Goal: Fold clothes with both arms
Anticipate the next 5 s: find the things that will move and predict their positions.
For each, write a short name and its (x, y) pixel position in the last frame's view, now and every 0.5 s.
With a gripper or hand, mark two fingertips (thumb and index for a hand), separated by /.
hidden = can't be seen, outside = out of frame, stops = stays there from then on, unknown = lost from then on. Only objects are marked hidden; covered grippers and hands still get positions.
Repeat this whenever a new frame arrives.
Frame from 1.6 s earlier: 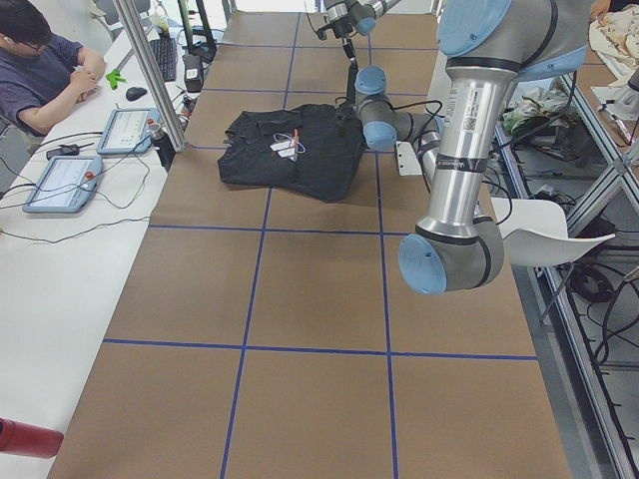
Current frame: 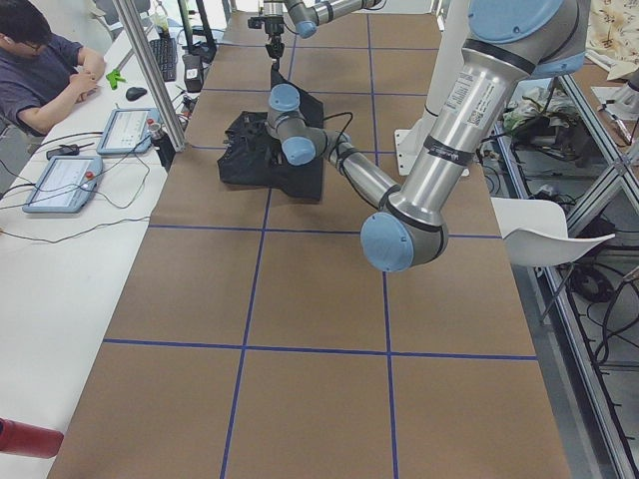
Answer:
black t-shirt: (278, 146) (276, 146) (275, 147) (274, 148) (271, 148) (269, 149) (269, 149) (268, 150) stops
hand on the left: (93, 77)/(97, 85) (100, 74)/(105, 82) (106, 72)/(114, 79) (112, 72)/(121, 78) (116, 73)/(125, 79) (119, 75)/(129, 81) stops
hand on the right: (84, 82)/(81, 98) (86, 79)/(88, 91) (89, 76)/(94, 84) (86, 76)/(92, 82) (78, 81)/(77, 87) (72, 84)/(66, 91) (72, 79)/(67, 86) (73, 74)/(68, 80) (67, 64)/(61, 70) (61, 54)/(54, 60) (59, 49)/(51, 55)
robot's left gripper: (274, 161)/(274, 160) (266, 172)/(265, 171) (257, 176)/(257, 175) (248, 172)/(247, 172) (242, 165)/(242, 164) (237, 173)/(237, 172) (235, 176)/(235, 175) (233, 173)/(233, 172) (235, 169)/(234, 166) (236, 174)/(233, 154) (237, 168)/(233, 145)
robot's right gripper: (278, 68)/(278, 68) (270, 80)/(270, 80) (266, 83)/(267, 83) (261, 82)/(262, 82) (254, 82)/(255, 82) (253, 82)/(253, 82) (254, 81)/(254, 81) (251, 81)/(251, 81) (249, 81)/(249, 81) (247, 82)/(253, 80) (253, 82)/(263, 78)

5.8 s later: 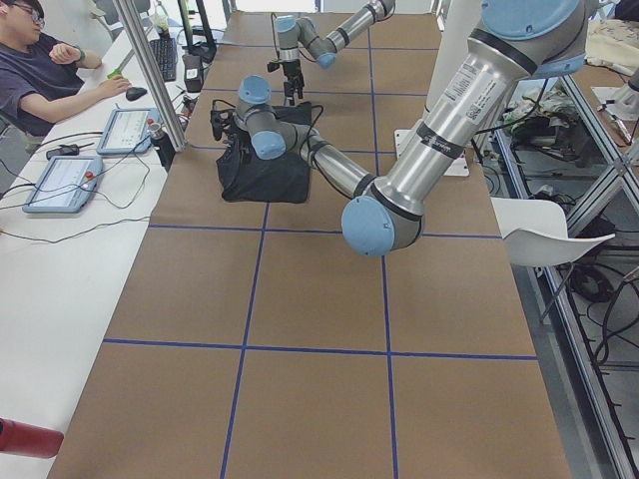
black t-shirt: (266, 154) (266, 154) (266, 154) (266, 154) (271, 153) (286, 152) (301, 150) (313, 150) (320, 150) stops
hand on the left: (121, 79)/(132, 84) (121, 79)/(132, 84) (111, 73)/(122, 78) (78, 53)/(89, 58) (56, 40)/(66, 45) (57, 43)/(68, 48) stops
robot's left gripper: (242, 162)/(239, 138) (244, 158)/(240, 135) (244, 158)/(241, 134) (244, 158)/(240, 134) (244, 158)/(240, 134) (244, 158)/(240, 135) (245, 160)/(241, 137) (246, 159)/(243, 135) (248, 161)/(244, 137) (260, 170)/(256, 147) (278, 188)/(275, 167)
robot's right gripper: (294, 104)/(302, 98) (299, 104)/(306, 98) (302, 107)/(309, 101) (303, 108)/(307, 105) (307, 105)/(308, 105) (326, 103)/(326, 103) (361, 112)/(361, 112) (388, 116)/(388, 116) (383, 114)/(384, 112) (343, 96)/(348, 94) (312, 80)/(320, 80)

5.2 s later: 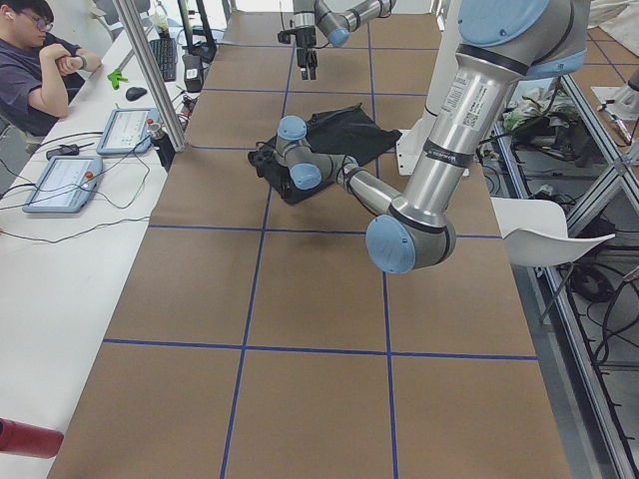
black t-shirt: (321, 149) (321, 149) (321, 149) (321, 149) (321, 148) (321, 147) (320, 150) (314, 151) (306, 151) (300, 151) (300, 151)
robot's left gripper: (285, 197)/(281, 176) (289, 201)/(285, 181) (296, 202)/(293, 185) (297, 202)/(294, 188) (295, 195)/(295, 191) (289, 191)/(289, 190) (268, 189)/(268, 188) (249, 173)/(249, 173) (236, 163)/(236, 162) (231, 162)/(230, 153) (227, 163)/(226, 142)
robot's right gripper: (306, 79)/(314, 79) (304, 78)/(312, 78) (304, 78)/(311, 78) (303, 78)/(311, 78) (303, 78)/(311, 78) (304, 79)/(312, 79) (305, 80)/(313, 80) (305, 81)/(313, 80) (305, 81)/(313, 81) (304, 84)/(312, 83) (303, 99)/(310, 96)

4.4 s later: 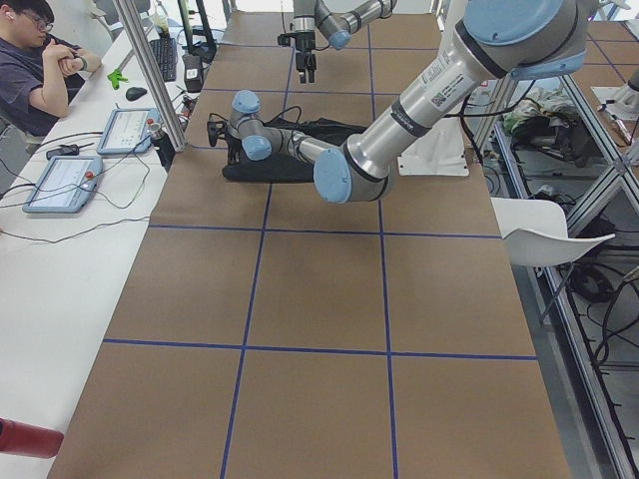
hand on the left: (60, 45)/(73, 53) (60, 45)/(73, 53) (60, 45)/(73, 53) (60, 45)/(73, 53) (61, 46)/(74, 54) (62, 47)/(76, 54) (67, 49)/(80, 55) (72, 50)/(84, 57) (76, 51)/(86, 57) (53, 34)/(57, 35) (31, 17)/(28, 13)
hand on the right: (63, 61)/(57, 64) (63, 61)/(57, 64) (63, 61)/(57, 64) (63, 61)/(57, 64) (63, 60)/(57, 64) (62, 60)/(57, 64) (60, 61)/(54, 65) (58, 61)/(52, 67) (56, 63)/(50, 69) (51, 77)/(45, 84) (45, 92)/(41, 100)
robot's left gripper: (233, 163)/(232, 157) (226, 161)/(225, 140) (233, 174)/(233, 152) (237, 185)/(237, 163) stops
robot's right gripper: (305, 83)/(312, 82) (303, 95)/(310, 93) (309, 114)/(313, 106) (314, 125)/(315, 111) (315, 131)/(315, 115) (315, 132)/(314, 116) (310, 126)/(307, 110) (307, 115)/(305, 99) (310, 105)/(307, 89) (324, 110)/(322, 96) (352, 120)/(349, 105)

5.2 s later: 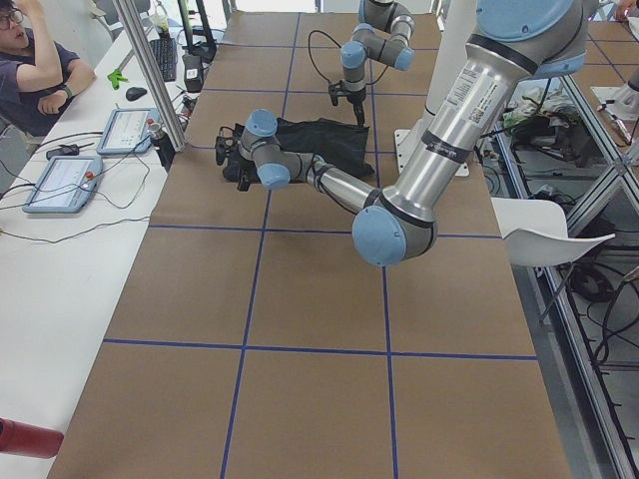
hand on the left: (20, 8)/(13, 2) (10, 28)/(10, 24) (4, 41)/(9, 40) (7, 39)/(13, 38) (6, 38)/(11, 33) (2, 38)/(6, 24) (4, 26)/(4, 15) (7, 13)/(2, 6) (45, 29)/(56, 31) (22, 48)/(33, 52) (5, 55)/(14, 57)
hand on the right: (43, 99)/(39, 108) (25, 58)/(18, 56) (12, 30)/(4, 20) (14, 31)/(5, 21) (14, 31)/(7, 19) (14, 30)/(10, 15) (30, 64)/(26, 61) (47, 102)/(44, 113) (49, 106)/(46, 119) (50, 109)/(45, 123) (49, 111)/(44, 126)
robot's right gripper: (362, 125)/(358, 110) (363, 130)/(359, 117) (364, 129)/(362, 124) (362, 130)/(360, 124) (364, 131)/(361, 125) (360, 127)/(360, 127) (357, 120)/(356, 120) (365, 114)/(365, 114) (369, 113)/(369, 112) (359, 115)/(356, 103) (340, 118)/(336, 102)

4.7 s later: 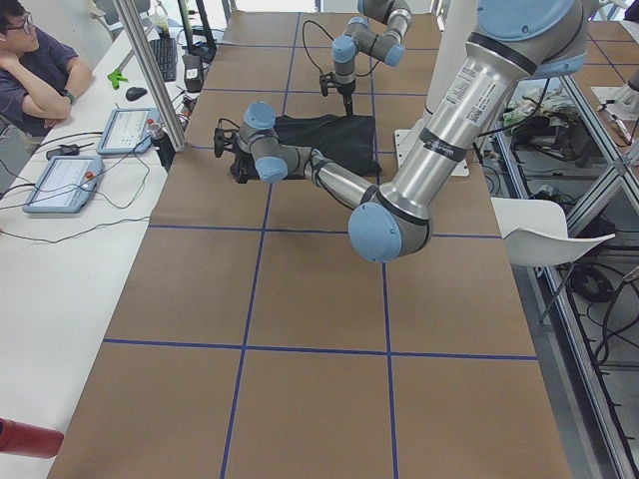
hand on the left: (7, 55)/(16, 58) (3, 55)/(12, 56) (6, 53)/(15, 51) (9, 50)/(18, 46) (12, 48)/(21, 41) stops
robot's left gripper: (240, 180)/(240, 157) (239, 179)/(240, 156) (239, 179)/(240, 156) (239, 179)/(240, 155) (239, 178)/(240, 155) (239, 177)/(240, 154) (239, 177)/(240, 153) (238, 171)/(239, 148) (238, 158)/(240, 134) (238, 150)/(240, 126) (238, 150)/(240, 126)
robot's right gripper: (351, 115)/(348, 100) (334, 122)/(330, 107) (331, 125)/(326, 110) (331, 125)/(326, 110) (329, 123)/(324, 107) (324, 115)/(319, 100) (323, 103)/(318, 89) (314, 107)/(309, 92) (304, 122)/(299, 108) (302, 130)/(297, 116) (301, 130)/(296, 117)

